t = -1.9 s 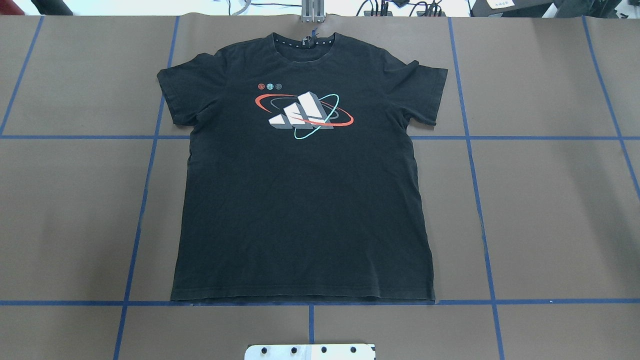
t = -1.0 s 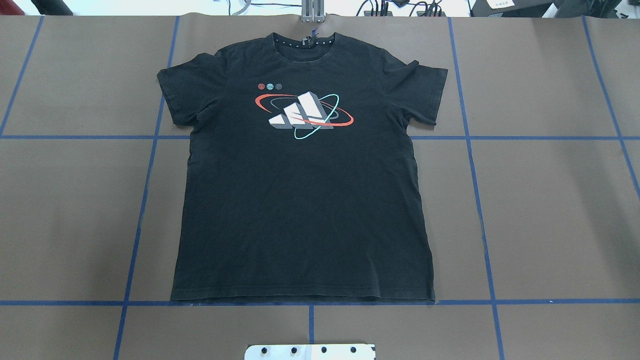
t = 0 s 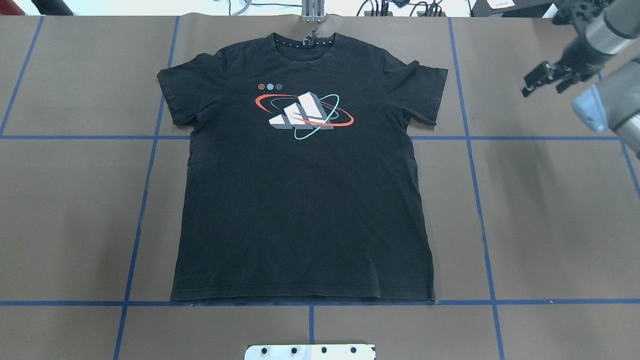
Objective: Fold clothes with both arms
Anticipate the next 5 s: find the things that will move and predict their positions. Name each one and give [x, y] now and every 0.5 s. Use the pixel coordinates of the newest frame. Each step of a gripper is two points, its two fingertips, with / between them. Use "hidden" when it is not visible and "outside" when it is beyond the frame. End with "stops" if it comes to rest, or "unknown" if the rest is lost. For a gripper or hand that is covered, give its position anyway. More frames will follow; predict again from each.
robot's right gripper: [524, 94]/[556, 91] [463, 72]/[493, 73] [438, 67]/[464, 71] [436, 68]/[457, 71] [436, 70]/[455, 73] [437, 70]/[453, 72] [444, 69]/[444, 69] [418, 55]/[418, 55] [375, 71]/[376, 71] [349, 77]/[349, 77] [338, 85]/[339, 85]

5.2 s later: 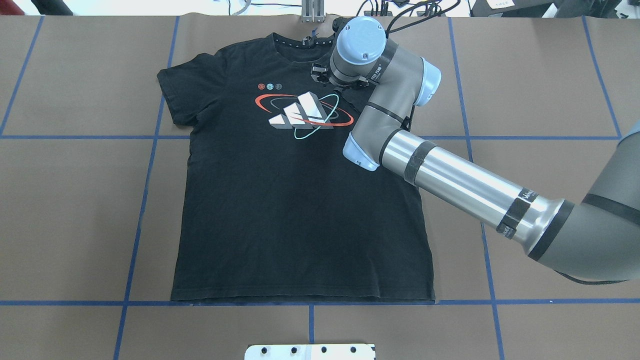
robot's left gripper: outside outside/[21, 68] [81, 69]/[111, 76] [128, 59]/[154, 65] [146, 64]/[163, 68] [154, 69]/[169, 72] [161, 72]/[169, 74] [179, 61]/[179, 61] [226, 70]/[226, 70] [241, 66]/[241, 66] [253, 59]/[253, 59]
robot's right gripper: [328, 84]/[342, 87] [324, 82]/[356, 92] [385, 99]/[416, 113] [424, 118]/[455, 132] [427, 119]/[458, 132] [427, 117]/[458, 130] stops

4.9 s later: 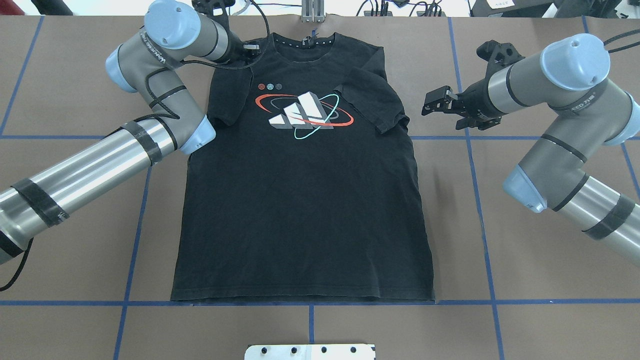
robot's left gripper: [251, 59]/[251, 59] [257, 60]/[265, 59] [239, 78]/[270, 72] [212, 109]/[242, 98] [197, 110]/[227, 99] [203, 117]/[234, 106] [204, 119]/[235, 109] [207, 123]/[237, 112] [207, 124]/[237, 114] [203, 161]/[233, 146] [159, 250]/[190, 232]
robot's right gripper: [424, 112]/[456, 125] [425, 113]/[456, 126] [424, 118]/[455, 137] [441, 202]/[472, 225] [442, 276]/[473, 295] [412, 294]/[440, 309] [413, 296]/[436, 308] [423, 297]/[442, 307] [434, 301]/[435, 301] [442, 305]/[442, 305] [449, 317]/[449, 317]

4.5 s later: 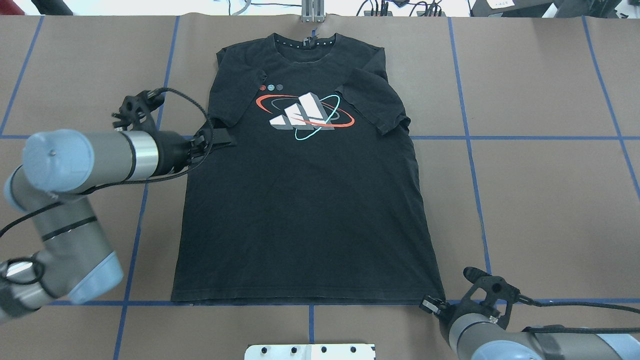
black printed t-shirt: [305, 177] [307, 180] [310, 184] [311, 186] [311, 186] [311, 186] [311, 186] [313, 190] [317, 209] [315, 215] [314, 189]
robot's left gripper: [204, 159]/[233, 145] [160, 249]/[191, 231] [160, 299]/[188, 283] [172, 309]/[196, 296] [169, 309]/[193, 297] [174, 307]/[188, 299] [182, 301]/[182, 301] [183, 308]/[183, 308] [178, 330]/[178, 330] [181, 328]/[181, 328] [202, 237]/[202, 237]
robot's right gripper: [442, 304]/[442, 304] [449, 317]/[449, 317] [450, 317]/[450, 317] [451, 316]/[451, 316] [451, 315]/[452, 315] [452, 315]/[452, 315] [452, 313]/[453, 313] [462, 314]/[462, 314] [477, 326]/[478, 326] [472, 314]/[472, 314] [434, 235]/[434, 235]

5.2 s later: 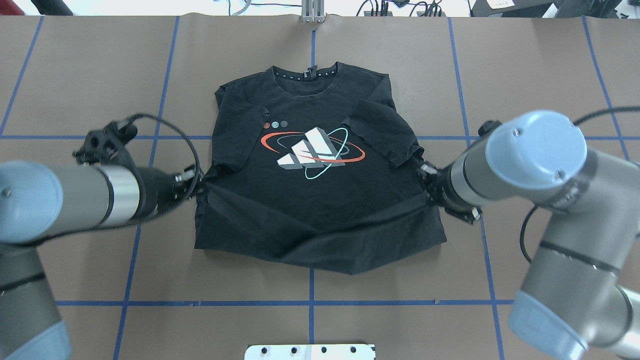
black printed t-shirt: [315, 171] [314, 154] [312, 143] [308, 137] stops
robot's left gripper: [205, 191]/[206, 191] [184, 129]/[185, 129] [180, 103]/[180, 103] [169, 90]/[169, 90] [172, 80]/[172, 80] [181, 79]/[181, 79] [180, 79]/[183, 77] [177, 77]/[189, 70] [176, 75]/[188, 68] [172, 73]/[184, 67] [168, 71]/[180, 64]
robot's right gripper: [431, 202]/[431, 202] [446, 132]/[446, 132] [444, 97]/[444, 97] [438, 83]/[438, 83] [427, 74]/[428, 74] [419, 75]/[419, 75] [413, 78]/[418, 81] [404, 77]/[414, 86] [404, 123]/[426, 145] [406, 162]/[430, 184] [406, 173]/[430, 193]

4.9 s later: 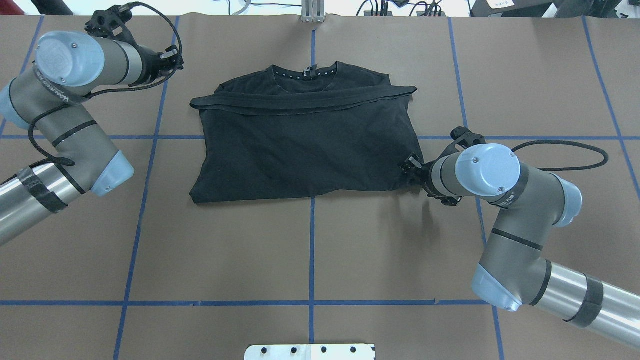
black printed t-shirt: [308, 135] [308, 135] [314, 142] [335, 169] [356, 196] [365, 218] stops
robot's left gripper: [169, 71]/[181, 65] [167, 66]/[180, 60] [166, 66]/[179, 59] [170, 67]/[182, 60] [183, 76]/[195, 69] [190, 98]/[203, 89] [200, 144]/[217, 132] [214, 185]/[234, 173] [218, 199]/[238, 188] [219, 206]/[238, 196] [220, 207]/[237, 198]
robot's right gripper: [406, 172]/[430, 193] [413, 179]/[423, 187] [420, 185]/[420, 186] [438, 223]/[439, 224] [445, 306]/[446, 306] [439, 354]/[446, 357] [431, 313]/[459, 332] [423, 220]/[455, 251] [424, 193]/[454, 223] [425, 190]/[455, 220] [427, 189]/[457, 218]

